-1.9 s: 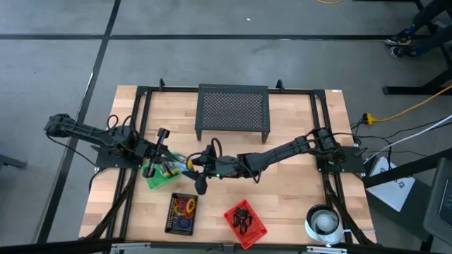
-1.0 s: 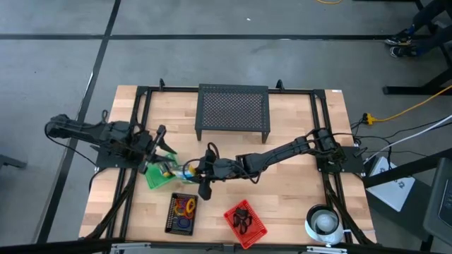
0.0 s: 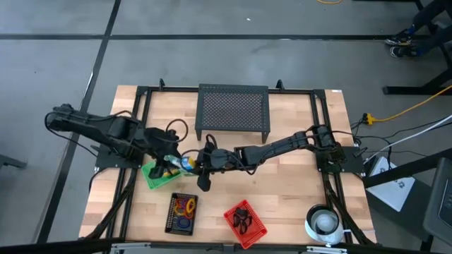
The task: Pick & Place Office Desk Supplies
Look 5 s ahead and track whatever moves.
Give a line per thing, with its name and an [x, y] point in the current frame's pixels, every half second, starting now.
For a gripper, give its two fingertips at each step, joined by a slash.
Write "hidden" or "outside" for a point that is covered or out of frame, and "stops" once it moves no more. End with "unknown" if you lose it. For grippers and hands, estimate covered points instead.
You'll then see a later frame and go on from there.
yellow and blue battery pack: [182, 163] [183, 163] [184, 164] [184, 163] [181, 164] [173, 167] [165, 167] [162, 168] stops
yellow battery pack: [163, 170] [163, 170] [163, 170] [163, 170] [163, 170] [160, 171] [152, 174] [151, 175] [151, 175] [150, 176] [147, 178]
robot's left gripper: [183, 156]/[181, 164] [181, 155]/[179, 164] [182, 158]/[180, 166] [181, 158]/[179, 163] [179, 160]/[179, 160] [170, 157]/[170, 157] [164, 155]/[164, 155] [155, 162]/[155, 162] [158, 157]/[158, 157] [161, 153]/[161, 153] [162, 157]/[162, 157]

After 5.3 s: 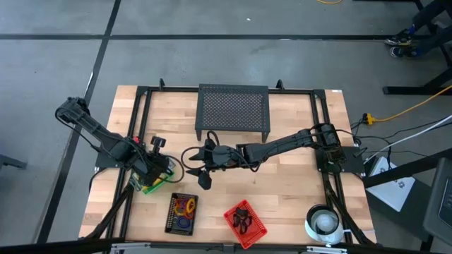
robot's left gripper: [166, 161]/[166, 161] [161, 168]/[161, 168] [155, 174]/[155, 174] [153, 176]/[153, 176] [154, 176]/[154, 178] [166, 172]/[165, 180] [184, 178]/[183, 187] [190, 178]/[189, 187] [191, 179]/[190, 187] [182, 196]/[179, 204] [182, 219]/[178, 226]
robot's right gripper: [186, 171]/[189, 159] [187, 171]/[190, 159] [187, 170]/[190, 158] [187, 170]/[190, 159] [187, 169]/[190, 157] [186, 169]/[189, 157] [187, 177]/[188, 164] [193, 176]/[195, 162] [215, 182]/[219, 169] [217, 180]/[222, 167] [217, 179]/[222, 166]

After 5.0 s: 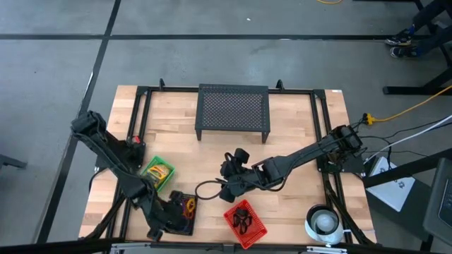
black basket of colorful scissors: [182, 214] [182, 214] [183, 210] [185, 206] [183, 190] [189, 164] [198, 140] [205, 120] [207, 111] [212, 111] [206, 99]
robot's left gripper: [182, 219]/[178, 226] [186, 229]/[182, 237] [185, 230]/[182, 238] [184, 226]/[183, 227] [184, 214]/[184, 214] [186, 182]/[186, 182] [199, 157]/[199, 158] [204, 135]/[204, 135] [208, 122]/[208, 123] [212, 124]/[212, 124] [209, 113]/[209, 113]
robot's right gripper: [217, 179]/[222, 166] [217, 175]/[223, 163] [218, 177]/[224, 165] [218, 177]/[224, 164] [218, 176]/[224, 164] [220, 176]/[226, 163] [254, 182]/[264, 168] [265, 211]/[270, 193] [274, 221]/[277, 203] outside/[271, 237] [283, 235]/[273, 218]

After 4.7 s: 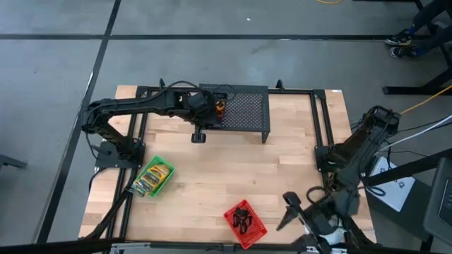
black basket of colorful scissors: [213, 111] [206, 99] [208, 102] stops
robot's left gripper: [212, 123]/[212, 124] [209, 110]/[209, 111] [209, 115]/[209, 115] [209, 114]/[209, 119] [215, 107]/[215, 115] [216, 110]/[216, 118] [205, 164]/[202, 173] [170, 193]/[168, 202] [154, 199]/[152, 208] [152, 195]/[150, 203] [153, 192]/[151, 201]
robot's right gripper: [287, 248]/[277, 230] [283, 234]/[273, 218] [283, 234]/[272, 218] [283, 234]/[272, 218] [284, 235]/[273, 219] [284, 236]/[273, 219] [283, 236]/[272, 220] [281, 235]/[270, 219] [273, 231]/[263, 215] stops

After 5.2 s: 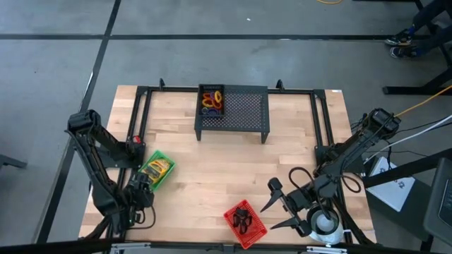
yellow and blue battery pack: [157, 169] [160, 168] [165, 173] [186, 179] [203, 181] [214, 179] [222, 177] [221, 176] [223, 176] [224, 176] [230, 178]
green plastic basket: [154, 171] [155, 169] [160, 174] [182, 178] [199, 181] [211, 179] [219, 177] [219, 176] [220, 176] [221, 176] [227, 178]
yellow battery pack: [147, 177] [145, 172] [150, 172] [172, 175] [190, 175] [201, 173] [210, 170] [209, 168] [212, 166] [213, 166] [221, 167]
robot's left gripper: [153, 191]/[151, 199] [150, 184]/[148, 192] [151, 185]/[151, 186] [168, 190]/[168, 191] [187, 192]/[187, 192] [196, 189]/[196, 189] [204, 185]/[204, 185] [201, 182]/[201, 182] [201, 177]/[201, 178] [202, 177]/[202, 177] [209, 175]/[209, 175]
robot's right gripper: [270, 229]/[261, 212] [269, 227]/[260, 211] [268, 226]/[259, 209] [268, 226]/[259, 209] [276, 236]/[265, 221] [274, 238]/[264, 224] [243, 195]/[239, 179] [241, 191]/[238, 175] [235, 170]/[238, 158] [241, 172]/[245, 163] [243, 175]/[247, 167]

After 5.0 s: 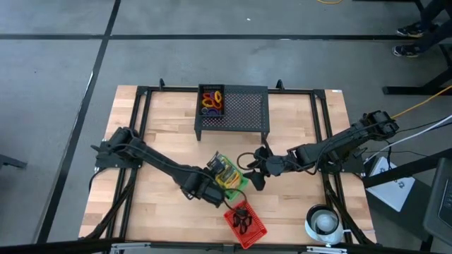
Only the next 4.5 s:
yellow and blue battery pack: [230, 178] [234, 174] [234, 175] [233, 177] [232, 180] [228, 181] [221, 165] [222, 136] [237, 114] [244, 99]
green plastic basket: [227, 178] [232, 174] [231, 176] [231, 177] [230, 180] [224, 181] [215, 159] [215, 124] [234, 103] [244, 90]
yellow battery pack: [221, 167] [225, 164] [224, 165] [223, 166] [222, 170] [217, 173] [212, 157] [219, 131] [235, 109] [244, 95]
robot's left gripper: [209, 175]/[209, 175] [213, 171]/[213, 171] [212, 175]/[211, 175] [212, 175]/[212, 176] [219, 173]/[214, 177] [215, 187]/[212, 193] [198, 195]/[196, 202] [191, 192]/[189, 199] stops
robot's right gripper: [243, 175]/[247, 167] [243, 178]/[248, 170] [244, 175]/[246, 170] [245, 175]/[245, 174] [245, 176]/[245, 176] [244, 181]/[244, 180] [232, 161]/[232, 161] [233, 133]/[233, 132] [251, 104]/[252, 104] [261, 98]/[261, 98]

